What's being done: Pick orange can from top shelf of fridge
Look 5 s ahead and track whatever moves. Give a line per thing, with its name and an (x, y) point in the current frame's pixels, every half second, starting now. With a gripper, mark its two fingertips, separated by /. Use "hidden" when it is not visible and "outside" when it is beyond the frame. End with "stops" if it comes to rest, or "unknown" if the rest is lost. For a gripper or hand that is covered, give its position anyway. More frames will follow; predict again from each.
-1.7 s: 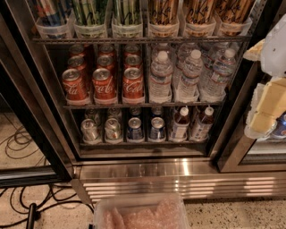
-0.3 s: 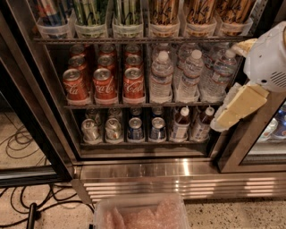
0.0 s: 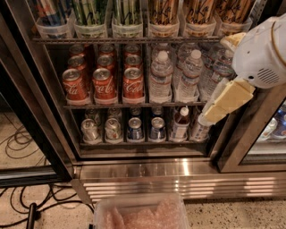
robot gripper: (202, 122)/(222, 41) (200, 120)/(222, 40) (182, 112)/(216, 38) (155, 99)/(205, 34) (144, 88)/(208, 30) (146, 80)/(222, 28) (148, 76)/(228, 29) (145, 72)/(226, 29) (141, 58)/(207, 29) (151, 42)/(188, 25) (151, 34)/(182, 20)

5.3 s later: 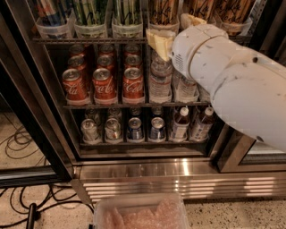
orange LaCroix can: (164, 14) (164, 14) (164, 14) (164, 14) (164, 14) (163, 14) (163, 14) (163, 14) (163, 10) (162, 5) (160, 0)
robot gripper: (147, 31)/(182, 16) (149, 28)/(184, 13) (151, 25)/(186, 9) (147, 21)/(182, 7) (140, 12)/(177, 0) (141, 9)/(175, 0) (144, 7)/(171, 0) (144, 7)/(170, 0) (143, 4)/(170, 0) (142, 1)/(169, 0) (141, 0)/(168, 0)

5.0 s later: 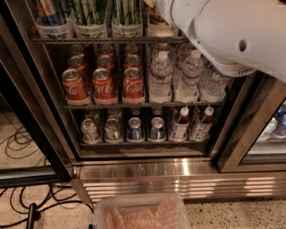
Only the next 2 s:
orange LaCroix can: (160, 0) (175, 7) (193, 28) (201, 45) (181, 39)
robot gripper: (141, 0)/(168, 0) (154, 0)/(182, 0) (172, 25)/(196, 16) (180, 47)/(198, 29) (160, 42)/(172, 23)

